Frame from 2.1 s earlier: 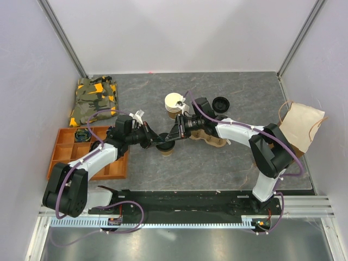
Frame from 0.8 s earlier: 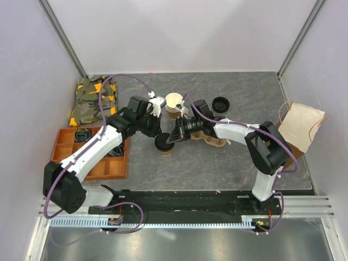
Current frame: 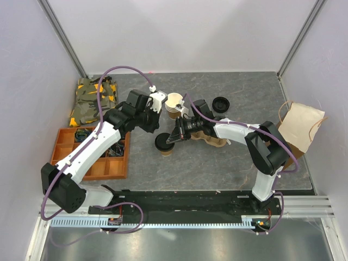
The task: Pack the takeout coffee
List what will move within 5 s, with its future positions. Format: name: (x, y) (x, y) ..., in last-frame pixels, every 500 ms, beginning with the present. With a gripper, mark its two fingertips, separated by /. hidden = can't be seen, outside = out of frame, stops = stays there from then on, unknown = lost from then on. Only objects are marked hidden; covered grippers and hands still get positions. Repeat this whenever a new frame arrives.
robot's left gripper: (158, 127)/(159, 127) (160, 140)/(160, 140) (163, 135)/(163, 135) (163, 136)/(163, 136) (164, 140)/(164, 140) stops
robot's right gripper: (168, 142)/(168, 142) (168, 142)/(168, 142) (168, 142)/(168, 142) (168, 142)/(168, 142) (168, 142)/(168, 142) (168, 141)/(168, 142) (171, 125)/(171, 125) (172, 140)/(173, 139) (171, 135)/(172, 134) (170, 140)/(170, 140) (170, 141)/(170, 141)

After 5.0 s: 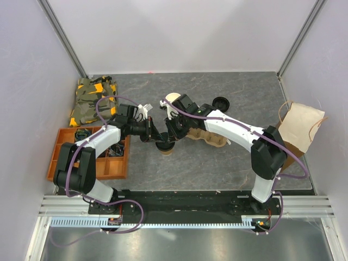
robot's left gripper: (164, 140)/(164, 140) (164, 140)/(164, 140) (164, 140)/(164, 140) (163, 136)/(164, 135) (158, 129)/(158, 129) (156, 128)/(157, 128) (158, 127)/(159, 128) (159, 133)/(159, 133) (158, 130)/(160, 131) (159, 137)/(160, 138) (161, 135)/(163, 135)

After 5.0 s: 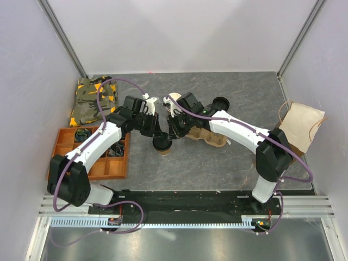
robot's left gripper: (161, 135)/(163, 135) (162, 136)/(163, 136) (162, 136)/(163, 137) (162, 128)/(162, 128) (161, 131)/(162, 131) (161, 128)/(162, 129) (161, 132)/(162, 132) (156, 120)/(167, 126) (154, 125)/(165, 133) (155, 129)/(165, 137) (157, 133)/(165, 141)
robot's right gripper: (169, 139)/(171, 138) (169, 134)/(170, 133) (169, 133)/(170, 132) (171, 139)/(172, 138) (171, 141)/(173, 140) (170, 142)/(172, 141) (171, 142)/(173, 141) (167, 129)/(176, 126) (196, 116)/(210, 108) (215, 127)/(225, 120) (220, 137)/(227, 131)

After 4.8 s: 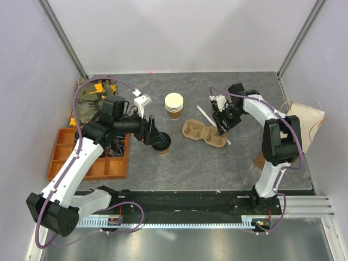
cardboard two-cup carrier: (205, 133) (205, 134) (205, 131) (200, 117) (195, 125) (193, 131) (191, 135) (191, 136) (190, 140) stops
robot's left gripper: (156, 131)/(165, 139) (157, 133)/(166, 141) (156, 129)/(165, 136) (154, 115)/(165, 122) (161, 119)/(169, 123) (166, 125)/(172, 128) (168, 127)/(171, 128) (170, 128)/(170, 128) (169, 131)/(169, 131) stops
robot's right gripper: (220, 135)/(228, 129) (222, 136)/(225, 133) (225, 126)/(225, 126) (221, 121)/(221, 121) (216, 129)/(216, 129) (214, 134)/(214, 134) (212, 136)/(212, 136) (212, 137)/(214, 135) (224, 127)/(236, 114) (265, 138)/(283, 122) (275, 149)/(289, 133)

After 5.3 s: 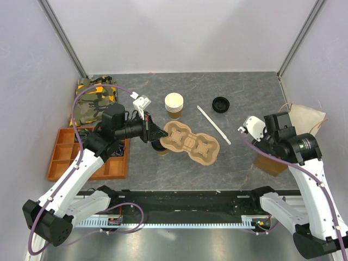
cardboard two-cup carrier: (190, 142) (188, 142) (183, 136) (179, 133) (178, 133) (177, 135) (177, 136) (175, 123) (171, 116) (169, 120) (165, 114)
brown paper bag with handles: (290, 139) (267, 134) (246, 131) (235, 129) (227, 129) (224, 128) (224, 128) (221, 127) (214, 137) (213, 138) (212, 138)
robot's left gripper: (167, 133)/(167, 133) (167, 133)/(167, 133) (160, 127)/(160, 127) (155, 126)/(155, 126) (154, 126)/(154, 126) (153, 128)/(153, 128) (152, 129)/(152, 129) (148, 118)/(148, 118) (141, 114)/(141, 114) (143, 121)/(143, 121) (136, 109)/(136, 109)
robot's right gripper: (273, 149)/(278, 142) (250, 136)/(250, 136) (229, 131)/(229, 131) (207, 123)/(211, 123) (210, 94)/(223, 90) (238, 93)/(251, 87) (245, 110)/(251, 108) (244, 112)/(244, 112) (238, 127)/(238, 127) (242, 129)/(242, 129) (240, 129)/(240, 129)

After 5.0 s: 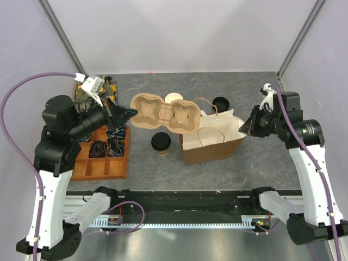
cardboard two-cup carrier: (165, 114) (162, 109) (172, 99) (181, 88) (193, 109) (193, 122) (190, 133) (188, 144) (188, 154) (188, 157) (188, 158)
brown paper bag with handles: (212, 138) (213, 142) (207, 144) (202, 136) (197, 139) (193, 138) (190, 141) (190, 148) (190, 154) stops
robot's left gripper: (137, 110)/(137, 110) (131, 98)/(131, 98) (146, 85)/(146, 85) (159, 73)/(159, 73) (182, 100)/(182, 100) (187, 117)/(187, 117) (188, 129)/(188, 129) (190, 144)/(190, 144) (193, 150)/(193, 150) stops
robot's right gripper: (240, 129)/(240, 129) (233, 115)/(233, 115) (221, 116)/(221, 116) (217, 107)/(217, 107) (210, 110)/(210, 110) (208, 109)/(208, 109) (205, 111)/(205, 111) (198, 117)/(198, 117) (200, 123)/(200, 123) (201, 126)/(201, 126) (200, 128)/(200, 128)

